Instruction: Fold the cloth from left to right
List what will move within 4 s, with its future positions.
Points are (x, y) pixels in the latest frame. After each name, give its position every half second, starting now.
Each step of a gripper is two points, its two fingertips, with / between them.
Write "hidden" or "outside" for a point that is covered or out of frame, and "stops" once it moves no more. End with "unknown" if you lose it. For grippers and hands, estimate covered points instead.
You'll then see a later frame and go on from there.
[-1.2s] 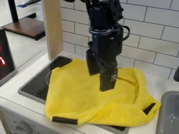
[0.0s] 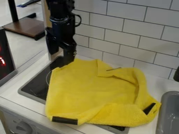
yellow cloth: (97, 93) (97, 93) (97, 93) (94, 91) (90, 89) (92, 88) (102, 95) (103, 98) (103, 98)
black robot gripper: (69, 64)/(54, 53) (68, 68)/(54, 60) (67, 73)/(56, 69) (63, 70)/(57, 67) (62, 64)/(57, 61) (70, 59)/(66, 56) (98, 75)/(93, 72) (106, 95)/(100, 90) (111, 97)/(102, 92)

